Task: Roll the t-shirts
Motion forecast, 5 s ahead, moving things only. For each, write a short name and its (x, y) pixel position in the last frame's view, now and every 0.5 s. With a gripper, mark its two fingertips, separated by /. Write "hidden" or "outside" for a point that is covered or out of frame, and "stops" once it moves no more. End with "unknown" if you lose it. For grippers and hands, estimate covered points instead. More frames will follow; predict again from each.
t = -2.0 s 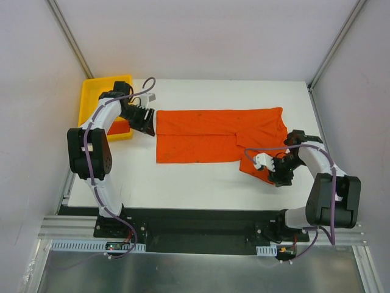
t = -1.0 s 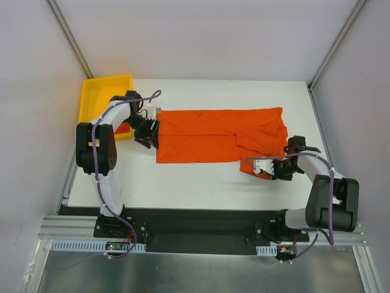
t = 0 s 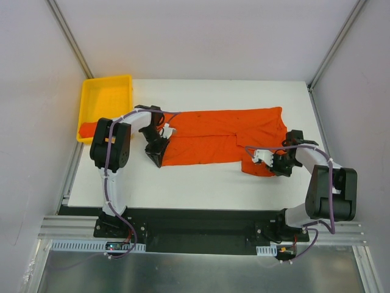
orange t-shirt: (229, 139) (227, 138) (225, 132) (223, 127) (222, 125) (219, 123) (219, 123) (219, 123) (218, 127) (219, 136) (219, 138)
robot's left gripper: (159, 166)/(160, 166) (157, 160)/(158, 160) (157, 143)/(157, 143) (156, 132)/(157, 132) (155, 125)/(156, 126) (148, 118)/(154, 120) (145, 114)/(154, 118) (151, 126)/(155, 128) (151, 128)/(152, 129) (145, 150)/(148, 151) (152, 131)/(155, 134)
robot's right gripper: (276, 174)/(276, 174) (284, 163)/(284, 163) (289, 134)/(289, 134) (285, 118)/(285, 118) (277, 106)/(277, 106) (271, 108)/(276, 103) (280, 127)/(289, 122) (275, 143)/(282, 140) (281, 143)/(282, 143) (286, 157)/(288, 155) (290, 126)/(295, 123)

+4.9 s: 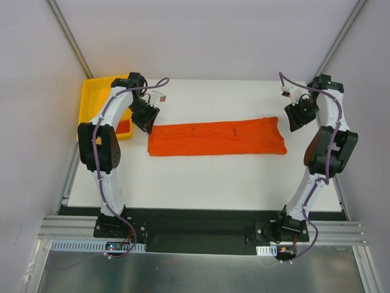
orange t-shirt: (219, 138) (219, 138) (210, 133) (203, 132) (201, 133) (204, 140) (207, 147) stops
robot's left gripper: (146, 131)/(151, 134) (162, 141)/(162, 142) (157, 149)/(157, 150) (158, 156)/(159, 157) (167, 170)/(168, 170) (181, 181)/(181, 182) (220, 193)/(220, 194) (216, 175)/(219, 184) (182, 156)/(192, 161) (178, 194)/(188, 192) (185, 198)/(192, 195)
robot's right gripper: (291, 131)/(297, 127) (264, 135)/(265, 135) (253, 120)/(253, 120) (242, 99)/(242, 99) (242, 108)/(242, 108) (232, 108)/(232, 108) (220, 96)/(220, 96) (232, 83)/(243, 75) (242, 120)/(258, 116) (229, 196)/(241, 199) (223, 200)/(231, 204)

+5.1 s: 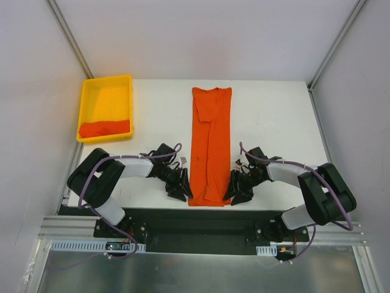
orange t-shirt: (210, 147) (210, 147) (210, 145) (210, 139) (211, 136) (211, 136) (211, 136) (211, 136) (211, 138) stops
robot's left gripper: (186, 199)/(193, 196) (190, 202)/(191, 202) (189, 193)/(190, 193) (189, 182)/(190, 181) (190, 173)/(190, 172) (184, 166)/(190, 164) (193, 169)/(195, 181) (199, 176)/(198, 183) (204, 182)/(204, 183) stops
robot's right gripper: (223, 200)/(231, 204) (223, 202)/(226, 203) (225, 198)/(225, 198) (223, 185)/(224, 186) (222, 179)/(222, 179) (226, 168)/(231, 171) (240, 150)/(247, 148) (254, 148)/(262, 145) (238, 182)/(241, 170) (228, 196)/(227, 180) (224, 192)/(223, 178)

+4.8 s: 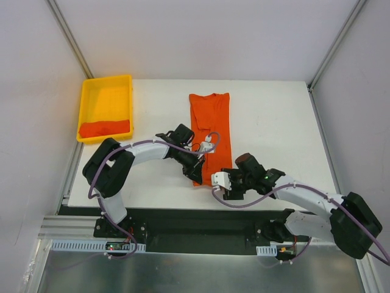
robot's left gripper: (203, 181)/(203, 182) (200, 178)/(200, 178) (184, 171)/(189, 184) (194, 171)/(197, 187) (203, 177)/(204, 182) (203, 178)/(203, 179) (202, 176)/(203, 177) (195, 166)/(198, 172) (198, 173)/(197, 187) (202, 176)/(201, 179) (203, 181)/(203, 182)
robot's right gripper: (226, 195)/(225, 180) (222, 182)/(221, 177) (226, 183)/(226, 182) (226, 182)/(226, 181) (227, 182)/(228, 181) (229, 185)/(229, 184) (228, 186)/(228, 186) (224, 180)/(224, 180) (223, 178)/(223, 178) (222, 178)/(223, 178) (252, 143)/(263, 132)

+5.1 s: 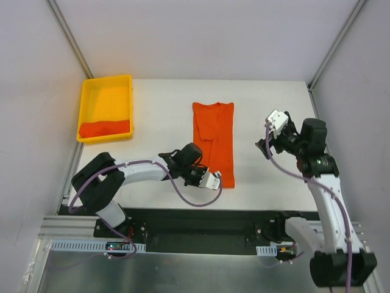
robot's left gripper: (204, 183)/(204, 184) (206, 178)/(206, 179) (208, 175)/(208, 176) (207, 169)/(207, 170) (207, 168)/(207, 168) (207, 168)/(207, 168) (177, 150)/(181, 151) (198, 167)/(196, 182) (205, 172)/(202, 180) (206, 176)/(205, 177) (208, 179)/(208, 180)
robot's right gripper: (255, 143)/(270, 126) (237, 196)/(239, 174) (228, 192)/(228, 170) (225, 179)/(226, 171) (228, 181)/(228, 179) (229, 181)/(229, 180) (228, 179)/(228, 179) (226, 176)/(227, 177) (226, 176)/(226, 176) (232, 159)/(237, 161) (260, 134)/(277, 116)

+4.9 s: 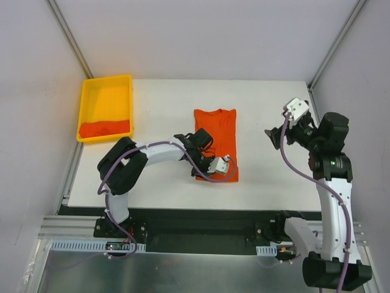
robot's left gripper: (208, 179)/(208, 180) (209, 175)/(209, 176) (213, 173)/(213, 174) (211, 167)/(211, 167) (206, 164)/(206, 164) (206, 166)/(207, 166) (205, 159)/(205, 159) (204, 161)/(204, 160) (203, 160)/(204, 160) (203, 163)/(204, 162) (175, 149)/(180, 153)
robot's right gripper: (265, 130)/(284, 114) (243, 186)/(249, 164) (233, 193)/(232, 172) (226, 180)/(227, 166) (225, 175)/(225, 172) (226, 177)/(226, 176) (229, 181)/(228, 172) (226, 179)/(228, 171) (226, 174)/(226, 173) (227, 172)/(227, 172) (226, 168)/(226, 168)

